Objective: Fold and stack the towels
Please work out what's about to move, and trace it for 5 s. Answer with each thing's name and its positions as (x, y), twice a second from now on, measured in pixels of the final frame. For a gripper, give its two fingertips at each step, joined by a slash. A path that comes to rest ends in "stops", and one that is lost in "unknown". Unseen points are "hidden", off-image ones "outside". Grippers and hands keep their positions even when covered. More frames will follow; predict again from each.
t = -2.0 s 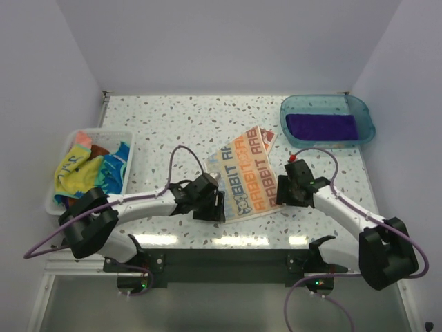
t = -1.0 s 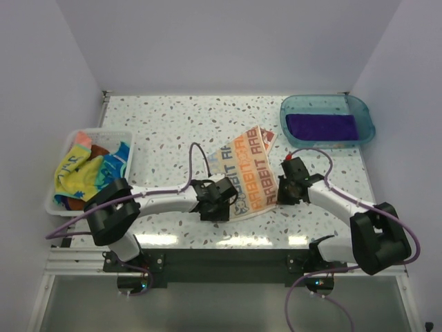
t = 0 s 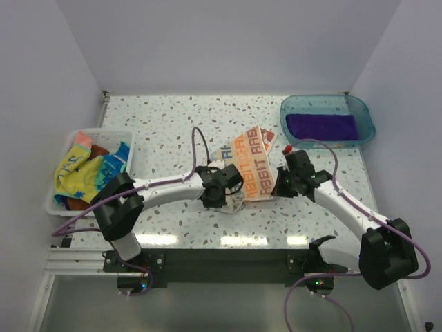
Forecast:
striped RABBIT towel: (244, 168) (241, 133) (211, 135) (174, 158) (207, 180) (211, 182) (211, 182) (211, 188) stops
robot's left gripper: (216, 205)/(216, 205) (210, 101)/(210, 101) (175, 90)/(175, 90) (197, 107)/(197, 107) (241, 148)/(254, 153) (195, 150)/(216, 152) (183, 178)/(197, 179) (166, 198)/(180, 196) (170, 212)/(186, 205) (164, 178)/(181, 175) (144, 173)/(162, 168)
robot's right gripper: (272, 192)/(272, 192) (276, 105)/(276, 105) (317, 89)/(317, 89) (275, 124)/(284, 122) (275, 156)/(291, 154) (264, 176)/(272, 175) (253, 186)/(256, 186) (264, 159)/(268, 159) (246, 152)/(251, 151) (214, 203)/(220, 199) (200, 233)/(206, 225)

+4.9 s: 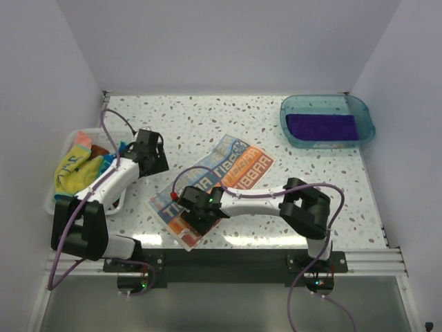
striped RABBIT towel: (211, 191) (221, 197) (227, 201) (226, 201) (223, 203) (219, 204) (218, 204) (218, 204) (218, 204) (218, 203) (220, 193)
robot's left gripper: (145, 173)/(163, 168) (145, 174)/(164, 169) (181, 147)/(201, 147) (218, 158)/(228, 161) (203, 174)/(212, 174) (185, 157)/(205, 157) (188, 134)/(205, 140) (196, 131)/(211, 139) (197, 136)/(208, 141) (204, 138)/(209, 141) (206, 139)/(207, 140)
robot's right gripper: (200, 232)/(206, 224) (231, 243)/(237, 234) (251, 181)/(259, 178) (262, 163)/(270, 162) (258, 155)/(266, 154) (250, 145)/(258, 141) (253, 148)/(260, 145) (256, 146)/(256, 146) stops

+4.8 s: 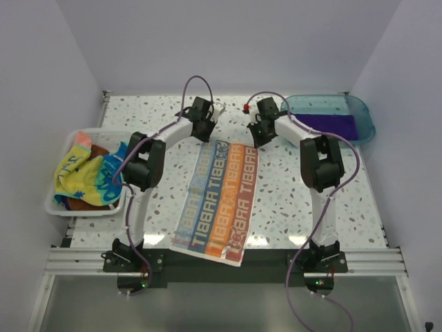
striped RABBIT towel: (218, 203) (224, 170) (225, 157) (226, 169) (226, 175) (226, 178) (227, 181) stops
robot's left gripper: (207, 140)/(208, 141) (201, 116)/(202, 116) (196, 110)/(197, 110) (195, 126)/(196, 127) (196, 159)/(197, 159) (195, 165)/(196, 166) (195, 198)/(196, 199) (194, 197)/(196, 197) (188, 208)/(196, 208) (187, 211)/(198, 208) (191, 208)/(199, 206)
robot's right gripper: (256, 147)/(256, 147) (253, 113)/(253, 113) (252, 106)/(252, 106) (258, 123)/(258, 123) (258, 158)/(258, 158) (259, 172)/(259, 172) (257, 196)/(257, 196) (257, 198)/(258, 198) (255, 208)/(260, 206) (254, 210)/(265, 210) (253, 211)/(263, 215)

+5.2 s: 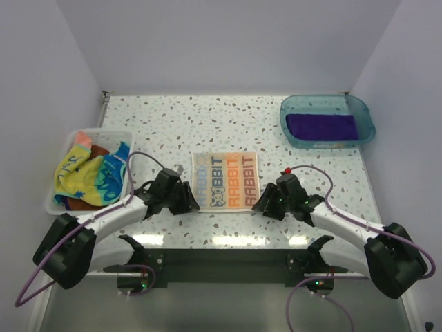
striped RABBIT towel: (225, 182) (225, 182) (226, 182) (227, 180) (227, 172) (227, 160) (227, 171) (227, 180) (225, 188) (225, 188) (226, 184)
robot's left gripper: (191, 210)/(199, 208) (194, 209)/(195, 209) (194, 208)/(195, 208) (197, 196)/(197, 196) (197, 126)/(197, 126) (196, 115)/(196, 114) (192, 157)/(192, 157) (195, 196)/(195, 196) (191, 213)/(191, 213) (193, 212)/(193, 212) (192, 199)/(192, 199)
robot's right gripper: (253, 208)/(262, 213) (253, 207)/(259, 211) (259, 209)/(259, 210) (260, 194)/(261, 195) (258, 131)/(259, 132) (253, 110)/(254, 110) (258, 149)/(259, 149) (263, 189)/(263, 189) (258, 212)/(258, 212) (257, 212)/(258, 213) (260, 198)/(260, 198)

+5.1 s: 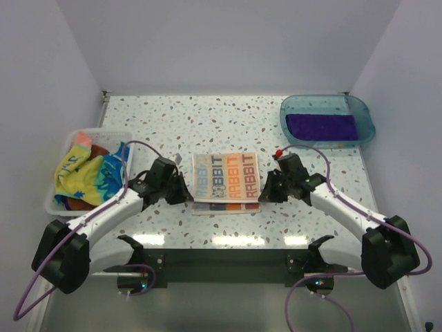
striped RABBIT towel: (226, 183) (225, 189) (226, 188) (227, 190) (226, 195) stops
robot's left gripper: (192, 199)/(192, 199) (192, 215)/(193, 215) (194, 200)/(194, 200) (194, 220)/(195, 220) (195, 223)/(195, 223) (185, 211)/(197, 210) (199, 174)/(205, 174) (191, 176)/(201, 176) (189, 150)/(204, 158) (191, 158)/(202, 166) (191, 161)/(200, 168)
robot's right gripper: (260, 200)/(260, 200) (259, 213)/(259, 213) (261, 202)/(261, 202) (263, 214)/(264, 214) (263, 217)/(265, 217) (264, 193)/(271, 193) (245, 163)/(249, 163) (254, 164)/(258, 164) (248, 149)/(255, 144) (249, 163)/(254, 157) (250, 165)/(252, 163)

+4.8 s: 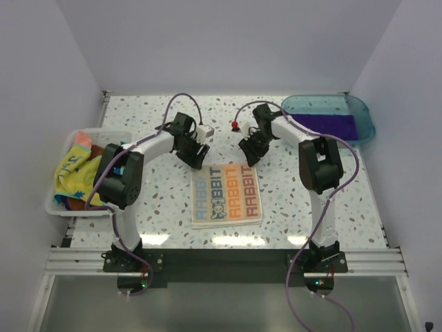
striped RABBIT towel: (226, 195) (226, 195) (226, 195) (224, 193) (225, 178) (226, 182) (228, 187) (229, 192) stops
robot's left gripper: (191, 161)/(201, 168) (191, 162)/(200, 169) (192, 166)/(197, 169) (192, 164)/(192, 164) (189, 152)/(189, 152) (191, 164)/(191, 164) (194, 183)/(194, 183) (194, 187)/(194, 187) (194, 196)/(194, 196) stops
robot's right gripper: (249, 166)/(253, 161) (251, 164)/(251, 164) (251, 164)/(251, 164) (251, 162)/(251, 162) (252, 144)/(252, 144) (258, 154)/(258, 154) (263, 178)/(263, 178) (263, 182)/(263, 182) (263, 193)/(263, 193) (263, 195)/(263, 195) (265, 192)/(265, 192)

